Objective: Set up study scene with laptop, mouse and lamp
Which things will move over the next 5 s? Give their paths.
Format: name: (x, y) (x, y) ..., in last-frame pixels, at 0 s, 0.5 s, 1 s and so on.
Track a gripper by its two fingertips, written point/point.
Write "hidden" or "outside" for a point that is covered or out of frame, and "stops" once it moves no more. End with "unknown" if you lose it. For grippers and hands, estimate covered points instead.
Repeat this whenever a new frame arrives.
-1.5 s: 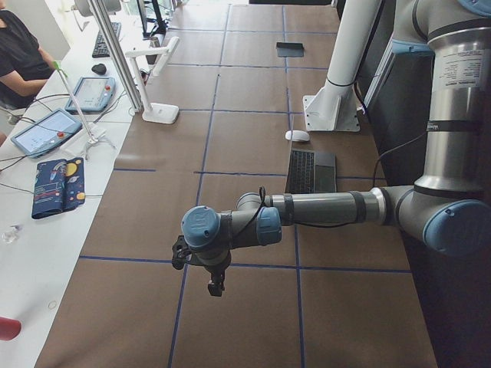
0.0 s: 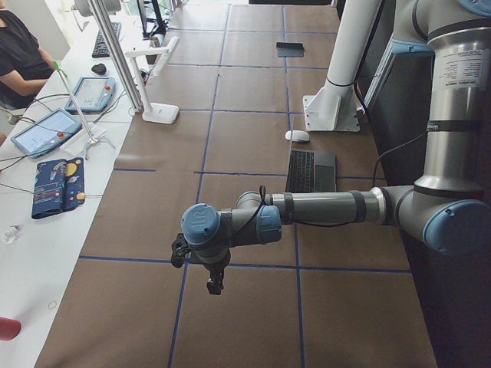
grey open laptop: (306, 173) (306, 173) (306, 173) (306, 173) (306, 173) (306, 173) (306, 173) (306, 173) (306, 173) (306, 173) (296, 172)
robot's left gripper: (220, 286)/(225, 257) (218, 281)/(223, 251) (231, 251)/(232, 223) (258, 204)/(250, 180) (279, 169)/(264, 150) (290, 149)/(270, 138) (298, 142)/(277, 135) (301, 141)/(280, 135) (305, 143)/(283, 138) (308, 147)/(287, 143) (302, 149)/(291, 148)

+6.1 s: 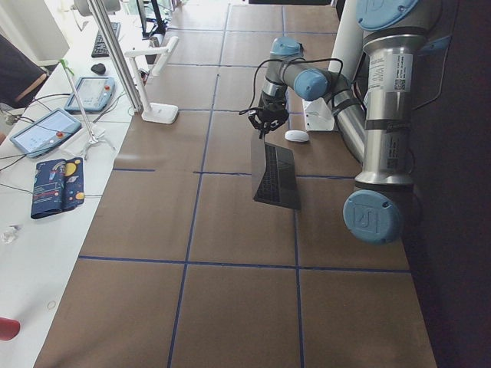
grey open laptop: (272, 169) (249, 157) (226, 144) (225, 131) (224, 117) (223, 111) stops
robot's left gripper: (259, 138)/(258, 138) (228, 131)/(227, 131) (212, 117)/(211, 116) (208, 100)/(207, 100) (208, 86)/(206, 86) (207, 83)/(206, 82) (211, 85)/(210, 85) (214, 84)/(206, 82) (224, 86)/(206, 78) (244, 103)/(230, 91) (256, 109)/(245, 96)
robot's right gripper: (245, 1)/outside (245, 1)/outside (245, 1)/outside (245, 1)/outside (245, 1)/outside (244, 1)/outside (244, 1)/outside (244, 0)/outside outside (240, 0)/outside (250, 14)/(253, 10)

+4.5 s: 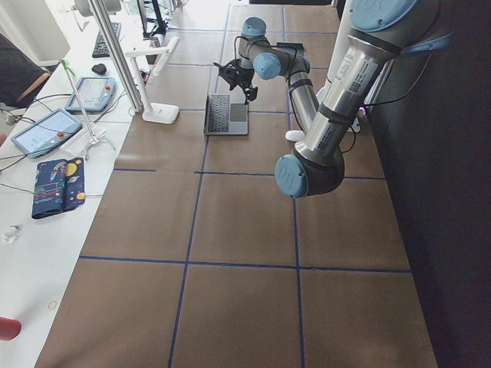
robot's left gripper: (246, 105)/(232, 92) (257, 109)/(245, 96) (264, 111)/(253, 98) (268, 109)/(257, 96) stops
robot's right gripper: (240, 1)/outside (252, 16)/(254, 12) (268, 30)/(269, 25) (279, 50)/(281, 43) (285, 45)/(287, 39) (288, 41)/(289, 36) (288, 43)/(289, 38) (289, 44)/(290, 39) (290, 46)/(290, 41) (290, 46)/(290, 44) (289, 45)/(289, 45)

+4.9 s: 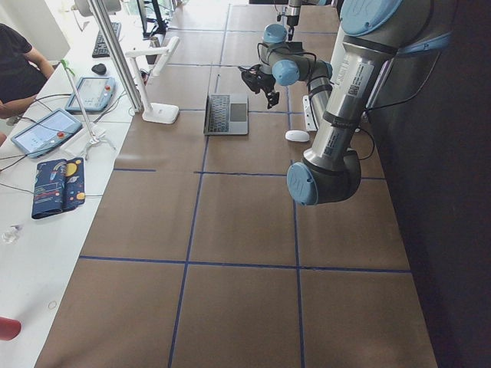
black mouse pad: (290, 50) (287, 50) (280, 55) (268, 64) (255, 72) (243, 79) (238, 82) stops
robot's left gripper: (269, 108)/(258, 95) (269, 109)/(258, 95) (269, 111)/(258, 98) (269, 112)/(258, 98) (269, 112)/(257, 98) (269, 111)/(258, 98) (269, 110)/(258, 97) (269, 109)/(258, 96) (269, 109)/(258, 96) (269, 111)/(259, 97) (274, 117)/(269, 103)
robot's right gripper: (289, 45)/(289, 45) (288, 45)/(288, 45) (278, 52)/(278, 52) (265, 63)/(265, 63) (248, 71)/(248, 71) (238, 77)/(238, 77) (236, 78)/(236, 78) (237, 78)/(237, 78) (236, 77)/(236, 75) (230, 64)/(231, 60) (225, 52)/(226, 46)

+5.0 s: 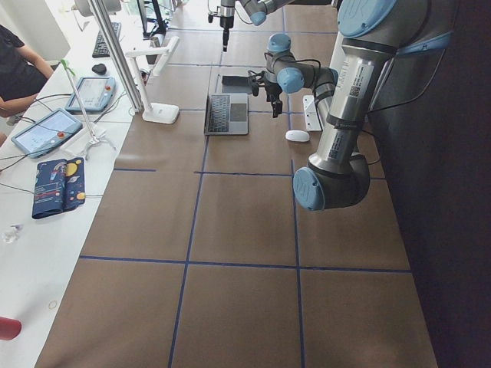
white computer mouse: (297, 136) (297, 136) (297, 136) (297, 136) (297, 136) (297, 136) (297, 136) (297, 136) (293, 133) (287, 129) (274, 111)
robot's left gripper: (276, 118)/(270, 103) (297, 123)/(294, 109) (303, 134)/(301, 121) (303, 140)/(302, 127) (302, 141)/(301, 128) (300, 142)/(299, 129) (300, 143)/(298, 130) (300, 144)/(298, 131) (299, 143)/(298, 134) (290, 137)/(289, 128) (272, 118)/(271, 109)
robot's right gripper: (225, 51)/(226, 45) (224, 35)/(223, 27) (224, 27)/(222, 19) (225, 26)/(222, 18) (225, 26)/(223, 18) (225, 25)/(223, 17) (226, 25)/(224, 17) (226, 24)/(224, 16) (226, 23)/(224, 15) (226, 23)/(224, 15) (232, 19)/(229, 11)

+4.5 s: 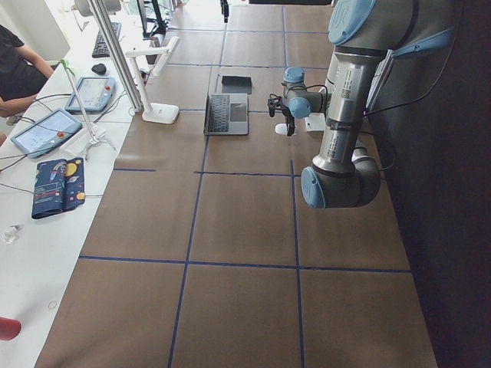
white computer mouse: (286, 129) (272, 109) (259, 89) (250, 84) (241, 80) (237, 80) (236, 82) stops
robot's left gripper: (289, 136)/(288, 127) (271, 116)/(269, 107) (262, 97)/(260, 88) (249, 83)/(248, 75) (242, 84)/(241, 76) (239, 86)/(238, 78) (238, 86)/(237, 77) (233, 86)/(231, 73) (232, 96)/(230, 83) (242, 113)/(241, 98) (245, 143)/(248, 127)
robot's right gripper: (226, 23)/(224, 15) (232, 18)/(229, 11) (244, 7)/(241, 0) (245, 3)/outside (246, 3)/outside stops

